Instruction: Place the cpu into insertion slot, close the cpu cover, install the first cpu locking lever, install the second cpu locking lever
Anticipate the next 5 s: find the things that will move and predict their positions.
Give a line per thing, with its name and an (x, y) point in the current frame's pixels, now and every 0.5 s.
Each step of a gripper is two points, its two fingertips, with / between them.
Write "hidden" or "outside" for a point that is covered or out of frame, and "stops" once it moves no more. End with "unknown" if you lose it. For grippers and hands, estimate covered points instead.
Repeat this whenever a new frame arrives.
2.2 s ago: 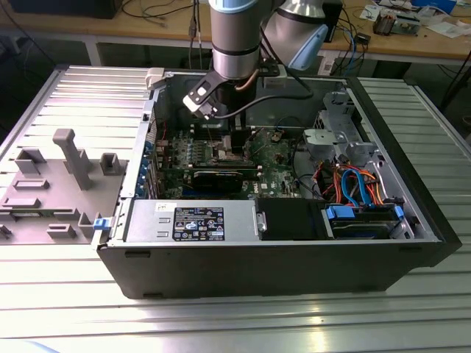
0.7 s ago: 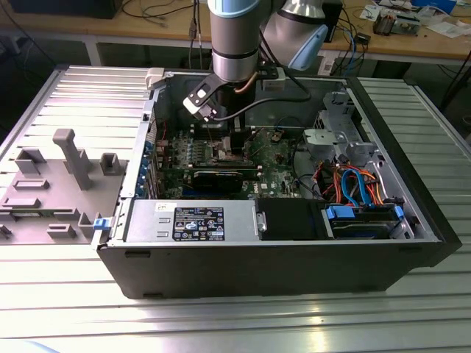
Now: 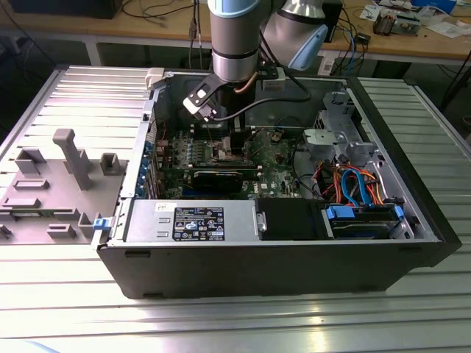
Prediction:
gripper: (236, 153)/(235, 139) (236, 154)/(235, 140) (235, 155)/(234, 141) (233, 156)/(232, 142) (233, 158)/(232, 144) (232, 159)/(231, 145) stops

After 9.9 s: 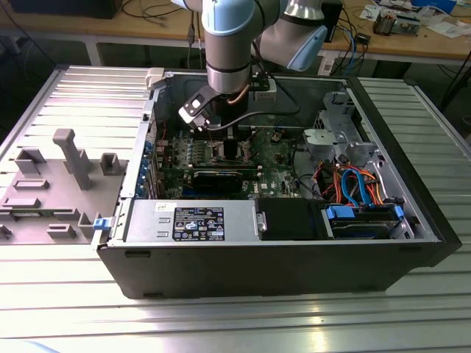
gripper: (230, 160)/(229, 142) (230, 160)/(229, 142) (230, 151)/(229, 142) (229, 147)/(229, 146) stops

